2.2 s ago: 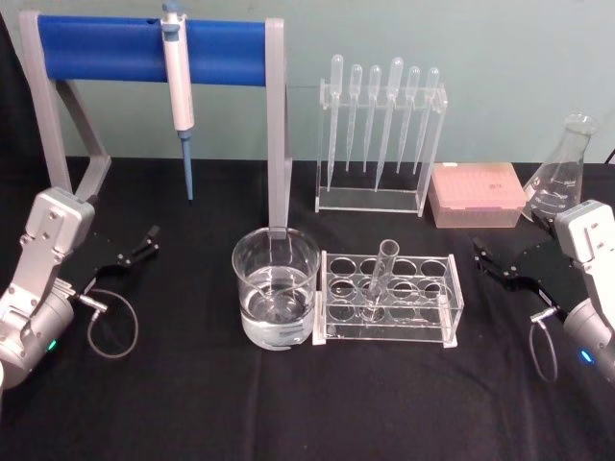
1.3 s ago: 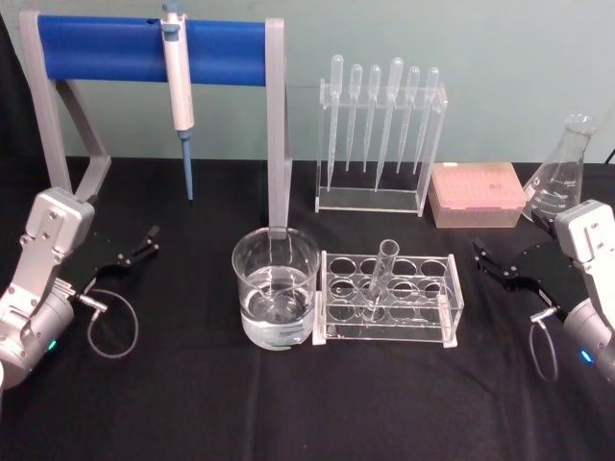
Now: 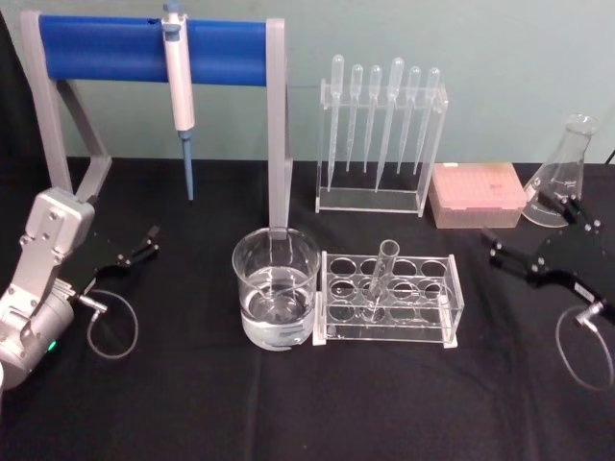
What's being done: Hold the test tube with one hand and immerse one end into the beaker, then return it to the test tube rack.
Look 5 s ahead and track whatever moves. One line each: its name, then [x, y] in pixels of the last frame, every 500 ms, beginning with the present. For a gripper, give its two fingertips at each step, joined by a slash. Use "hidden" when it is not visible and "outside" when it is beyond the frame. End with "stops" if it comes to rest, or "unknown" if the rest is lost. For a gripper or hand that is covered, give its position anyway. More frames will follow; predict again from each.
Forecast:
glass test tube: [381, 280] [381, 280] [381, 280] [381, 280] [381, 280] [381, 280] [381, 279] [381, 276] [391, 230] [401, 192] [406, 180]
robot's right gripper: [485, 240]/[539, 201] [451, 318]/[485, 259] [408, 328]/[437, 265] [374, 301]/[406, 244] [357, 300]/[389, 244] [362, 291]/[386, 250] [372, 278]/[381, 263] [374, 273]/[382, 259] [384, 222]/[392, 208] [400, 173]/[408, 160] [403, 161]/[410, 148]

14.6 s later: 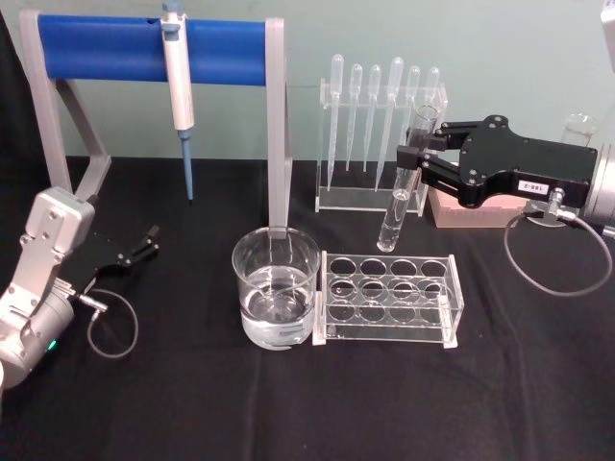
glass test tube: [406, 178] [406, 178] [399, 172] [341, 168] [297, 184] [287, 223] [283, 245] [283, 256] [282, 261] stops
robot's right gripper: [403, 160]/[410, 147] [403, 160]/[410, 147] [400, 157]/[407, 143] [335, 138]/[341, 123] [284, 165]/[290, 150] [276, 209]/[282, 195] [276, 233]/[283, 220] [275, 242]/[281, 229] [274, 250]/[280, 237] stops

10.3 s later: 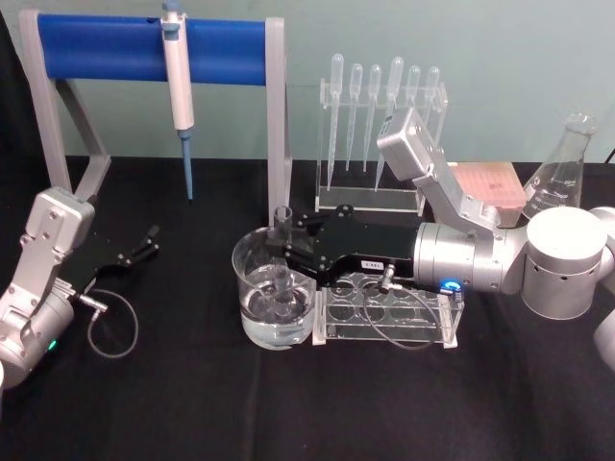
glass test tube: [282, 262] [282, 262] [282, 262] [282, 250] [312, 209] [360, 157] [391, 197] [394, 224] [390, 239] [386, 254] [384, 266]
robot's right gripper: [274, 250]/[280, 237] [274, 250]/[280, 237] [274, 250]/[280, 237] [273, 248]/[280, 235] [280, 184]/[287, 170] [349, 122]/[357, 107] [393, 190]/[399, 176] [389, 210]/[396, 196] [385, 224]/[392, 211] [381, 245]/[388, 232] [379, 253]/[386, 241]

